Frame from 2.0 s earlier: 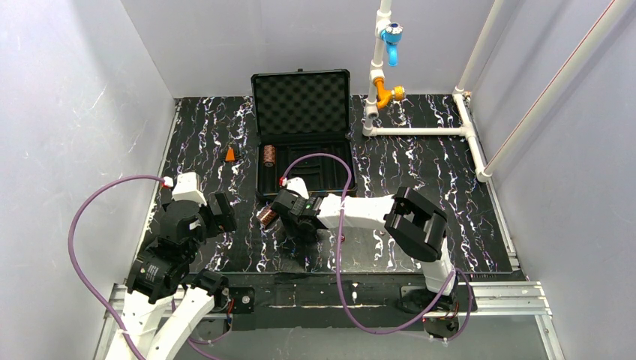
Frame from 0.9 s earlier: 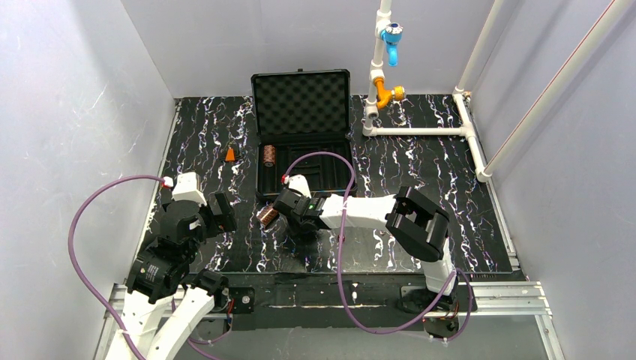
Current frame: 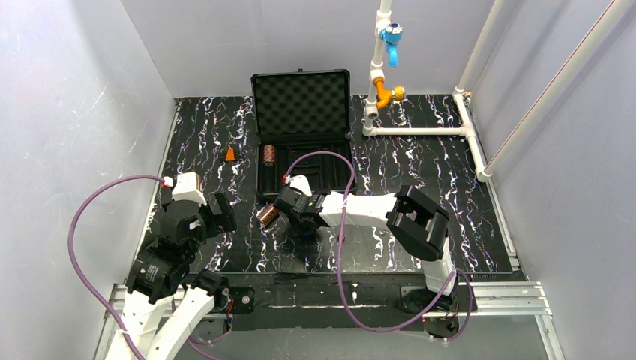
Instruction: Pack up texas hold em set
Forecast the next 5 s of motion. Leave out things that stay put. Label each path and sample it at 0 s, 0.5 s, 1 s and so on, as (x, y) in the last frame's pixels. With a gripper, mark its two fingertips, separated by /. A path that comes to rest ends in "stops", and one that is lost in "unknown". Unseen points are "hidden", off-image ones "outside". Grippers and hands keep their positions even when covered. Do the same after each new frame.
purple round button: hidden (310, 231) hidden hidden (306, 181) (308, 168) (307, 164) (306, 160) stops
right gripper: (300, 235)/(313, 232) (303, 232)/(316, 229) (298, 225)/(311, 223) (295, 213)/(308, 211) (300, 182)/(313, 179) (301, 170)/(315, 167) (300, 165)/(314, 163) (299, 161)/(313, 159) (297, 158)/(313, 156) (291, 157)/(317, 154) (299, 153)/(324, 150)

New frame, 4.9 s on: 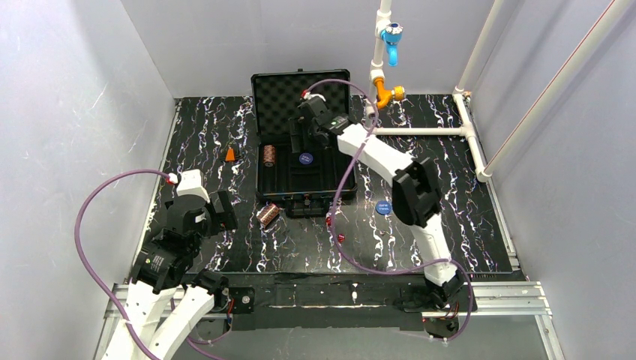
right gripper: (296, 151)/(322, 148) (315, 165)/(340, 164) (351, 183)/(373, 187) (362, 207)/(384, 210) (367, 212)/(389, 215) (375, 209)/(396, 213) (376, 211)/(397, 215) (371, 213)/(393, 216) stops

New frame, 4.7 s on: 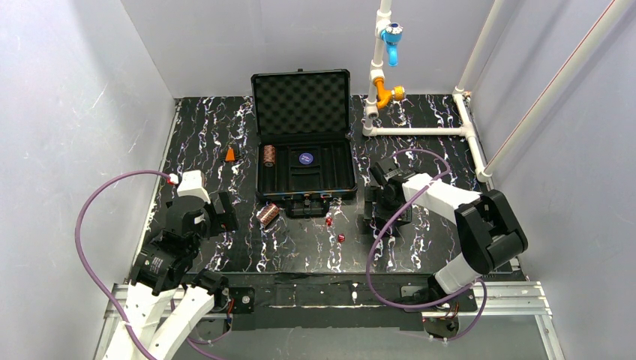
right gripper: (368, 218)/(392, 220) (368, 214)/(392, 214) (369, 209)/(392, 207) (370, 210)/(391, 207) (371, 210)/(391, 207) (372, 211)/(390, 207) (375, 211)/(390, 207) (378, 212)/(391, 209) (380, 216)/(393, 214) (381, 214)/(394, 212) (372, 196)/(385, 195)

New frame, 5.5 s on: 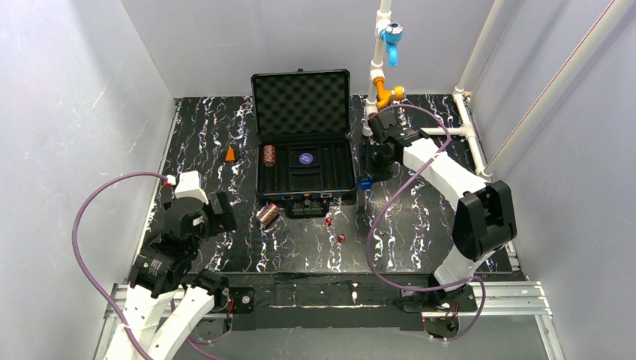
blue round button: (365, 183) (346, 179) (325, 173) (310, 174) (305, 175) (306, 177) (305, 180) stops
left gripper: (214, 235)/(232, 230) (214, 235)/(232, 230) (214, 235)/(232, 230) (214, 235)/(232, 230) (214, 235)/(232, 230) (214, 235)/(232, 230) (214, 235)/(232, 230) (214, 234)/(232, 230) (219, 232)/(237, 228) (232, 226)/(252, 223) (243, 221)/(263, 220)
right gripper: (360, 180)/(372, 180) (342, 175)/(353, 176) (321, 169)/(331, 170) (306, 170)/(316, 171) (301, 171)/(311, 172) (301, 172)/(313, 173) (298, 173)/(316, 174) (297, 169)/(319, 170) (305, 164)/(328, 165) (323, 171)/(346, 170) (335, 183)/(357, 181)

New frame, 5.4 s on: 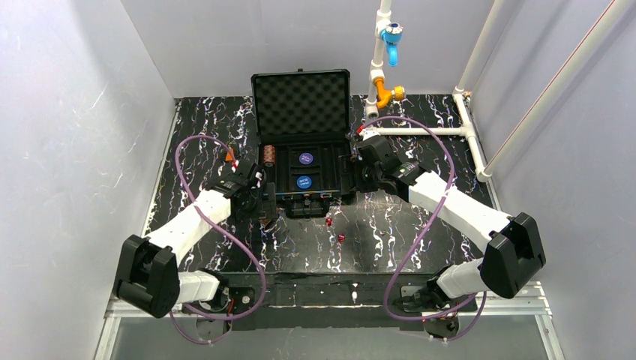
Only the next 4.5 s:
left gripper: (252, 218)/(272, 217) (259, 218)/(278, 217) (258, 216)/(278, 215) (264, 217)/(284, 212) (271, 218)/(291, 209) (264, 219)/(284, 206) (264, 223)/(282, 209) (264, 224)/(282, 211) (263, 223)/(280, 211) (260, 224)/(276, 214)

